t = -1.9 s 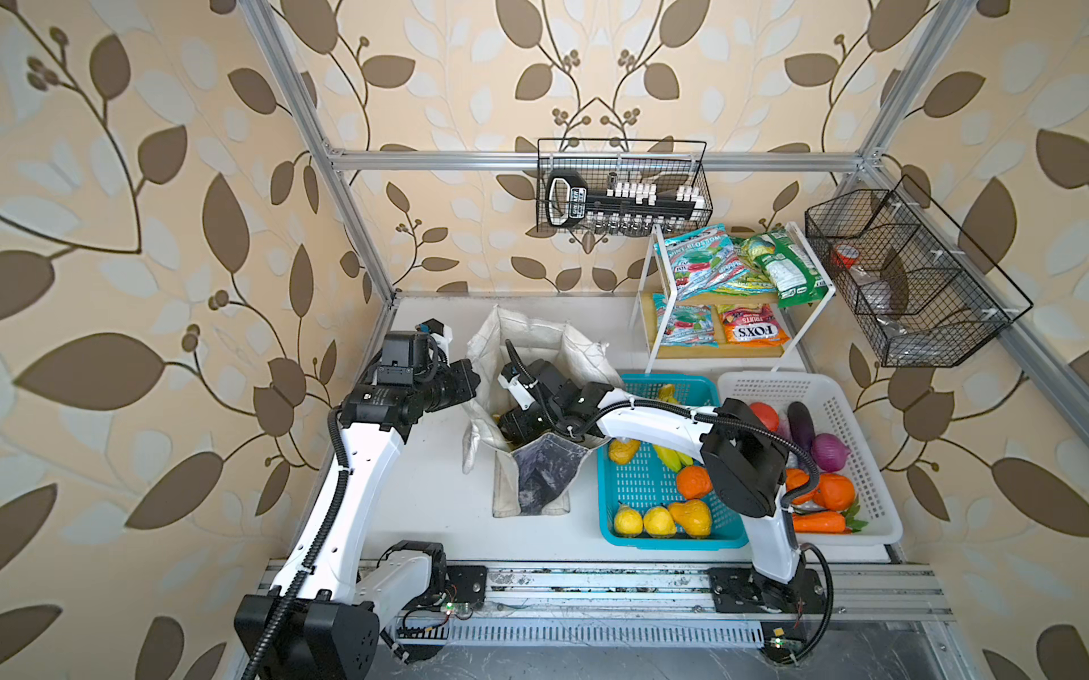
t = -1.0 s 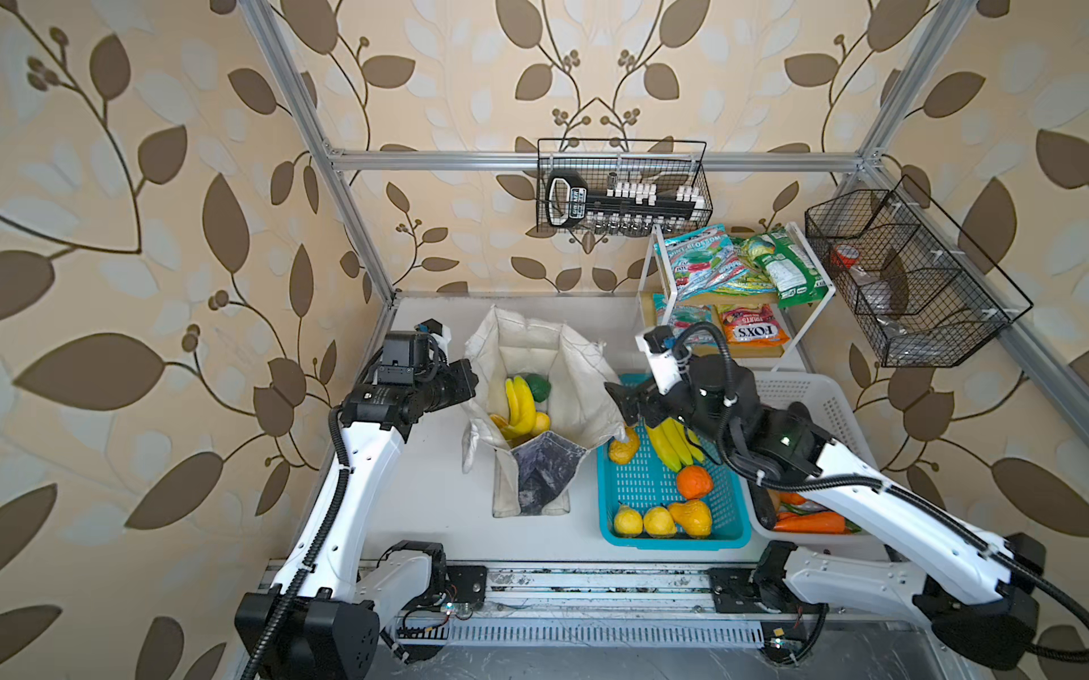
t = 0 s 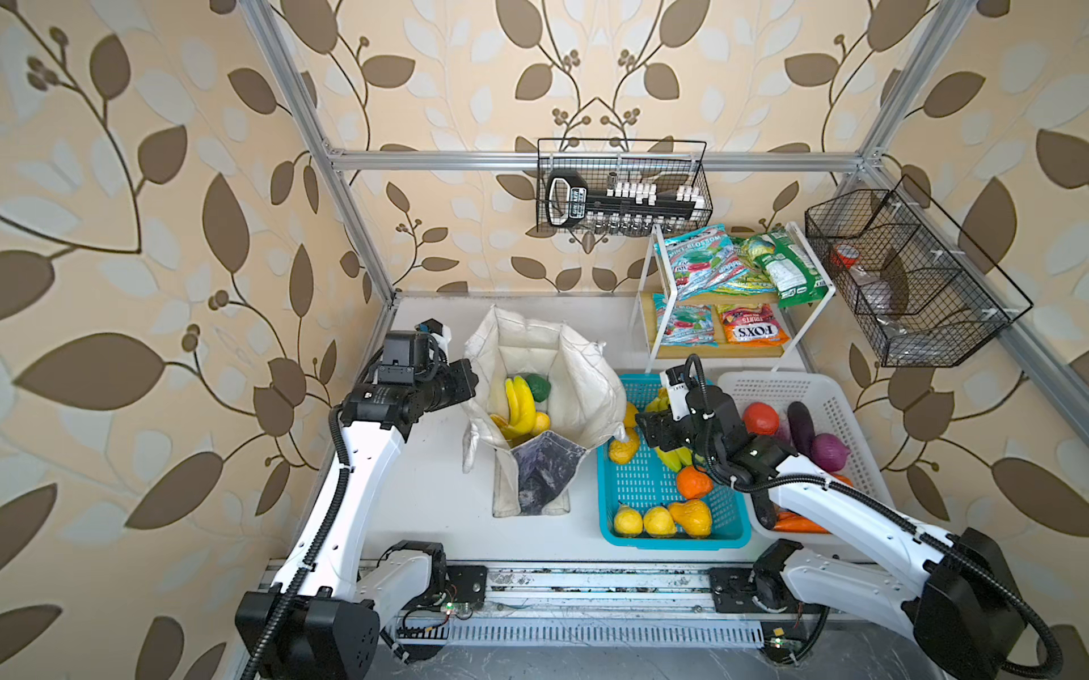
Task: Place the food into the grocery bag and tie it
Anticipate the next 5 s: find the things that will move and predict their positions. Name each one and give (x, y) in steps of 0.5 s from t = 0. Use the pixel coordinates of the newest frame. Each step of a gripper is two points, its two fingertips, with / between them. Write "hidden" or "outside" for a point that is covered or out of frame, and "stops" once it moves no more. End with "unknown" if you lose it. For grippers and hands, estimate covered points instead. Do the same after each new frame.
yellow lemon: (626, 416) (626, 416) hidden hidden hidden (629, 402) (646, 394) (618, 370) (560, 377) (534, 405) hidden
right gripper: (640, 437)/(638, 415) (629, 437)/(630, 415) (623, 434)/(626, 412) (622, 432)/(626, 411) (621, 428)/(627, 408) (624, 419)/(630, 397) (640, 410)/(643, 391) (610, 388)/(612, 372) (553, 393)/(559, 379) (527, 418)/(537, 402) (522, 433)/(532, 415)

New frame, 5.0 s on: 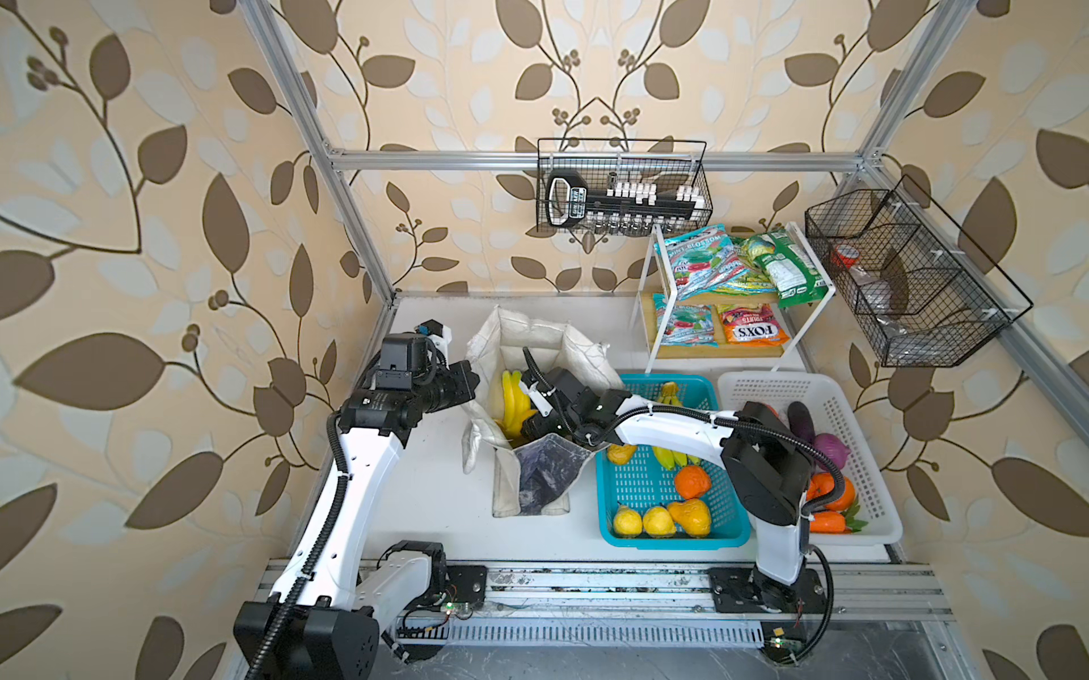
teal candy packet: (701, 260) (701, 260) (701, 260) (701, 260) (701, 260) (701, 260) (701, 260) (702, 260) (706, 257) (710, 254) (667, 282)
right gripper: (522, 433)/(533, 416) (521, 423)/(528, 401) (642, 371)/(621, 338) (737, 338)/(725, 301) (747, 304)/(735, 274) (742, 301)/(729, 271) (737, 296)/(724, 268) (733, 287)/(722, 265) (731, 271)/(723, 256) (729, 255)/(725, 247) (680, 278)/(677, 272)

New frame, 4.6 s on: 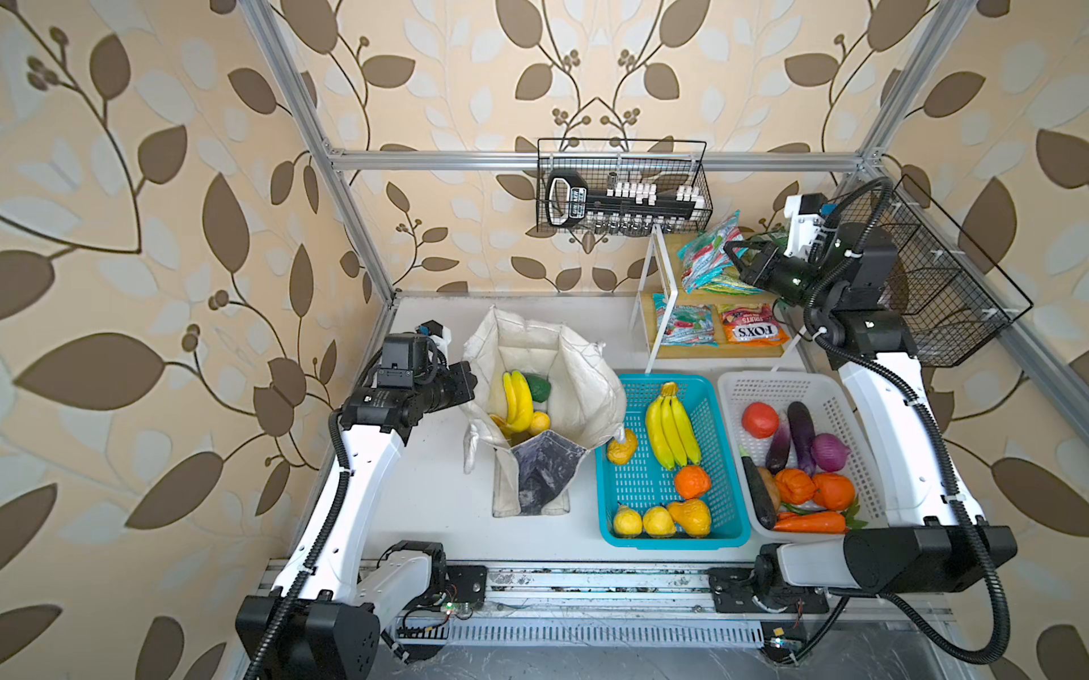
teal candy packet: (711, 253) (656, 289) (601, 324) (547, 359) (514, 378) (512, 387) (518, 393) stops
right gripper: (728, 252)/(725, 245) (667, 285)/(665, 279) (606, 318)/(604, 313) (547, 352)/(546, 347) (511, 373)/(511, 367) (513, 389)/(514, 383) (527, 405)/(528, 391) (537, 404)/(533, 377) (541, 402)/(533, 374) (631, 351)/(619, 315) (727, 314)/(716, 278)

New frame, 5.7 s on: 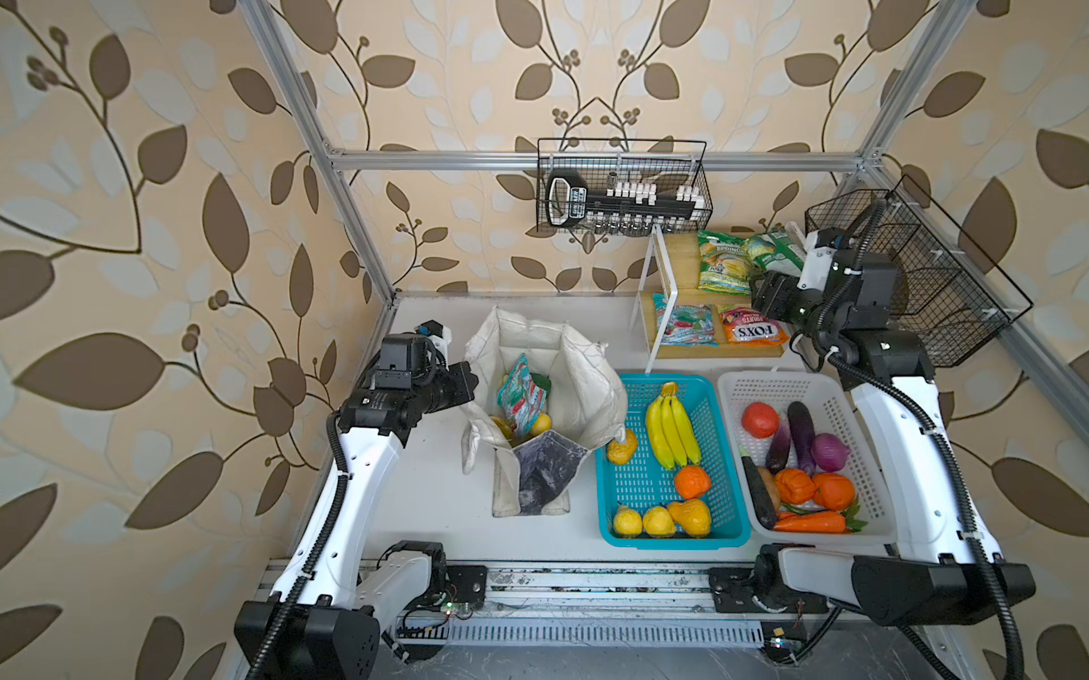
yellow-green candy packet: (733, 263) (729, 261) (725, 260) (723, 260) (723, 259) (721, 258) (718, 257) (703, 246) (707, 245) (698, 246) (599, 323)
right gripper: (759, 306)/(752, 279) (754, 290)/(750, 266) (746, 277)/(741, 255) (745, 281)/(740, 259) (746, 287)/(743, 266) (747, 289)/(744, 270) (749, 284)/(745, 275) (728, 253)/(725, 246) (716, 232)/(712, 225) (704, 229)/(703, 223) (601, 301)/(598, 296)

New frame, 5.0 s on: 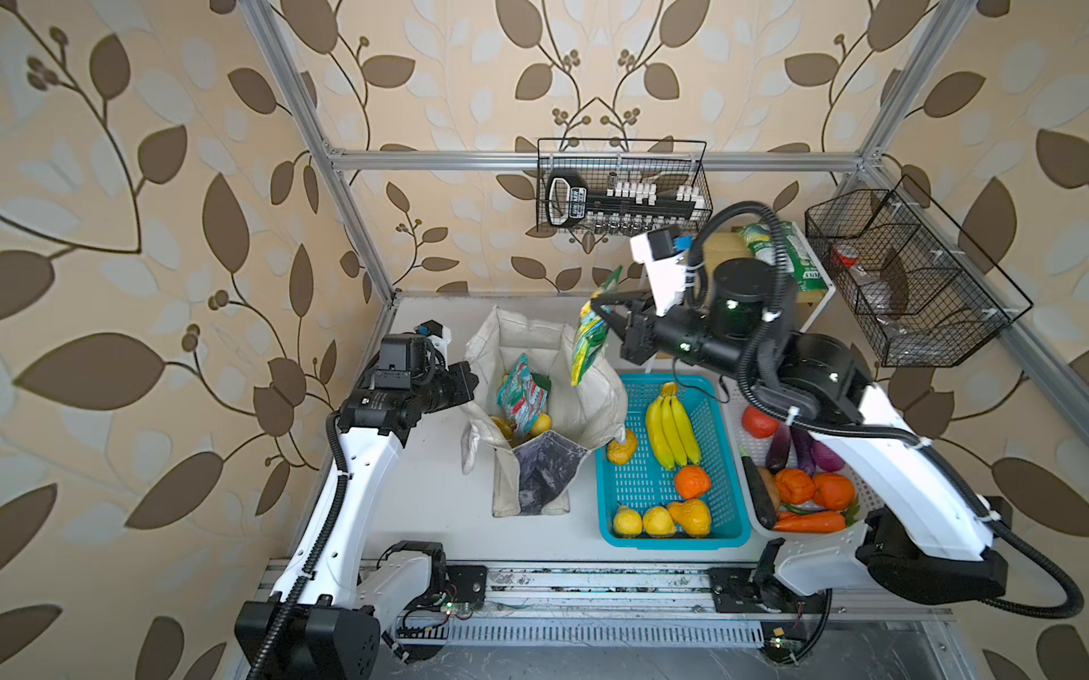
yellow-green candy packet: (592, 328) (500, 388) (508, 397) (523, 408) (530, 415) stops
right gripper: (594, 306)/(590, 301) (502, 372)/(500, 367) (514, 385)/(513, 379) (534, 413)/(534, 403) (539, 420)/(542, 396) (621, 369)/(619, 336) (713, 311)/(706, 273) (742, 298)/(747, 267) stops

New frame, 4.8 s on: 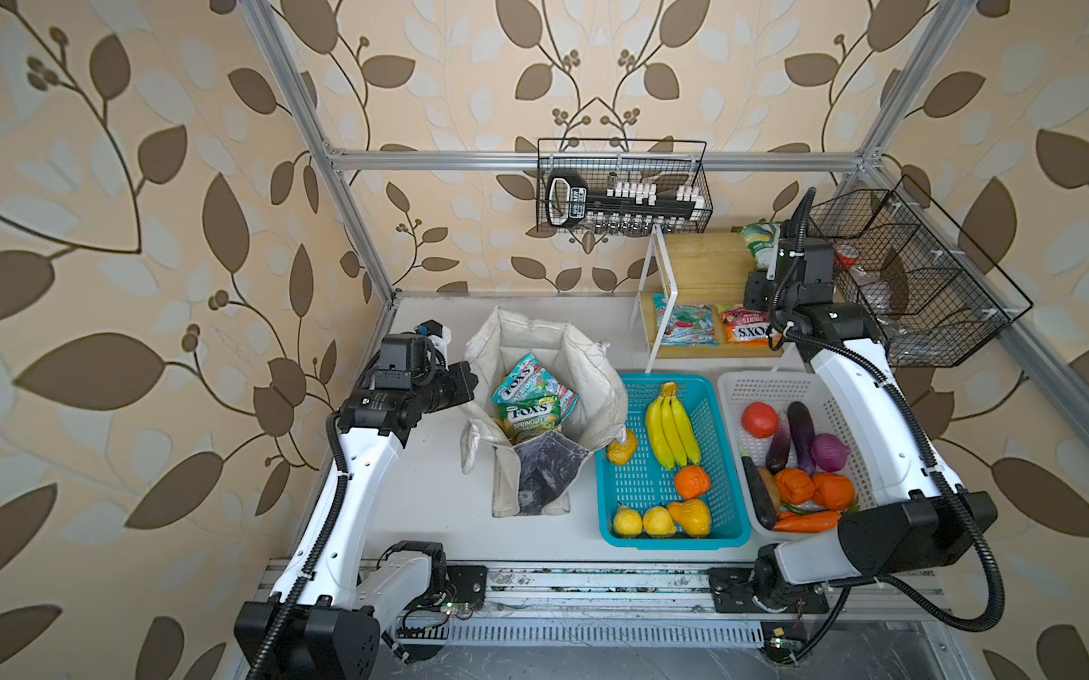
green and white snack packet: (778, 257) (758, 258) (737, 258) (711, 257) (712, 257) (710, 257) (708, 257) (706, 256) (705, 255) (705, 257) (710, 264)
right gripper: (747, 294)/(755, 274) (732, 297)/(740, 276) (717, 299)/(724, 277) (706, 299)/(703, 274) (753, 285)/(745, 260) (747, 284)/(737, 259) (741, 282)/(730, 259) (738, 282)/(730, 265) (736, 281)/(730, 270) (733, 282)/(730, 276) (733, 292)/(729, 286)

